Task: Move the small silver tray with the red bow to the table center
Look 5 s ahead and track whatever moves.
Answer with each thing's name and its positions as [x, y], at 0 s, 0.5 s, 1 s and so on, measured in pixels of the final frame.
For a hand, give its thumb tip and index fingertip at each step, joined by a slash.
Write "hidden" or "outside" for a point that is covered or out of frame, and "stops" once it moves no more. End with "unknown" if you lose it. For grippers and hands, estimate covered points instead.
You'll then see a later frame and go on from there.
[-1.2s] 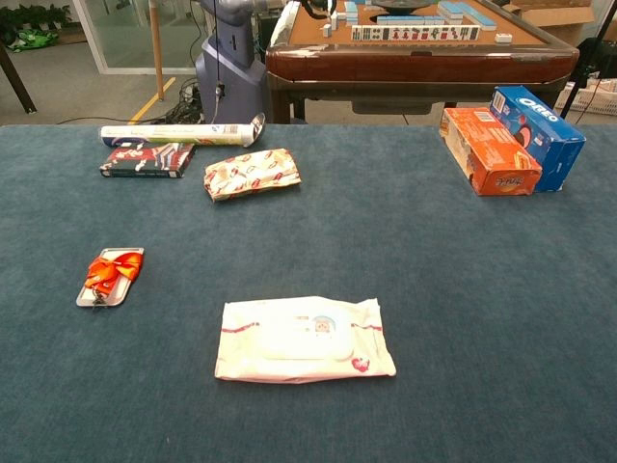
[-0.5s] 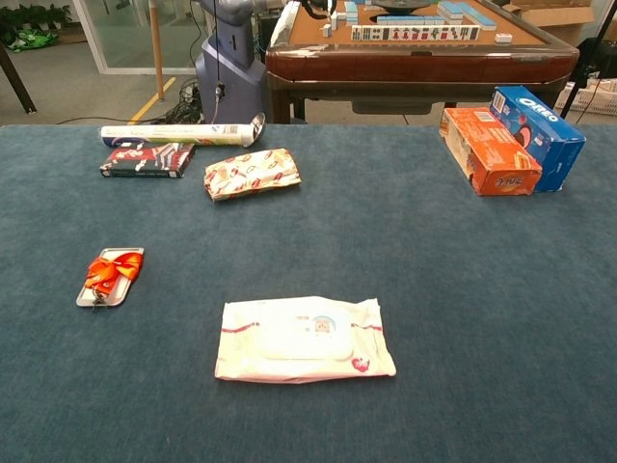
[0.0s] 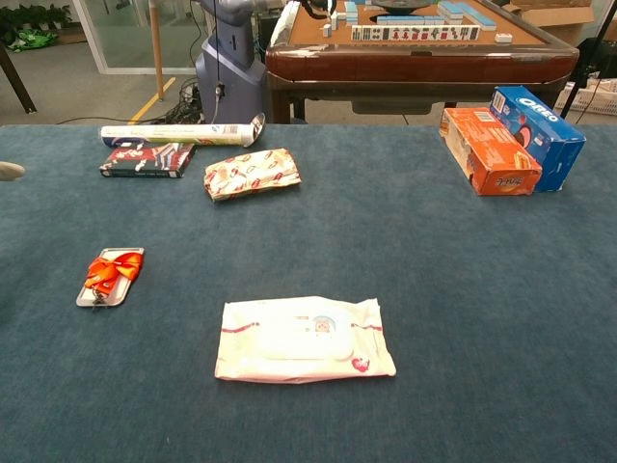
small silver tray with red bow: [111, 277] [111, 277] [111, 277] [112, 277] [121, 275] [138, 269] [161, 262] [187, 255] [216, 252] [242, 253] [267, 253]
left robot hand: [0, 284]/[24, 172] [25, 281]/[71, 181] [63, 280]/[107, 183] [90, 284]/[134, 192] [118, 277]/[159, 190] [141, 264]/[179, 179] [168, 257]/[202, 175] [198, 251]/[231, 171] [228, 248]/[259, 168] [256, 249]/[287, 168] [283, 249]/[314, 164]

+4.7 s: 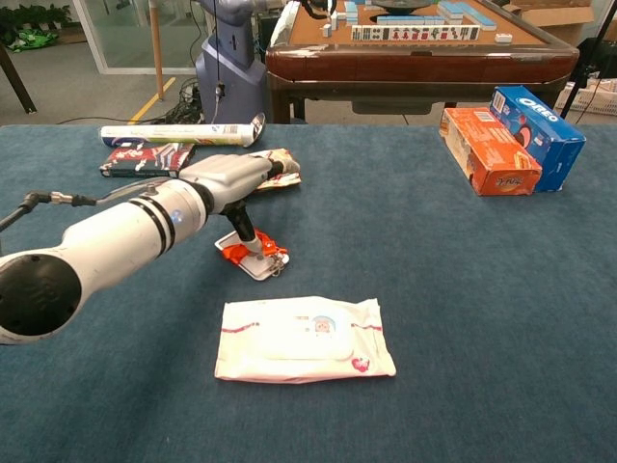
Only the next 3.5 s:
small silver tray with red bow: [252, 254] [277, 253] [244, 255] [221, 258] stops
left robot hand: [267, 250]/[299, 168] [294, 248]/[325, 162] [255, 250]/[284, 171] [230, 254]/[258, 181] [241, 262]/[270, 180] [227, 245]/[255, 159] [108, 233]/[146, 141] outside

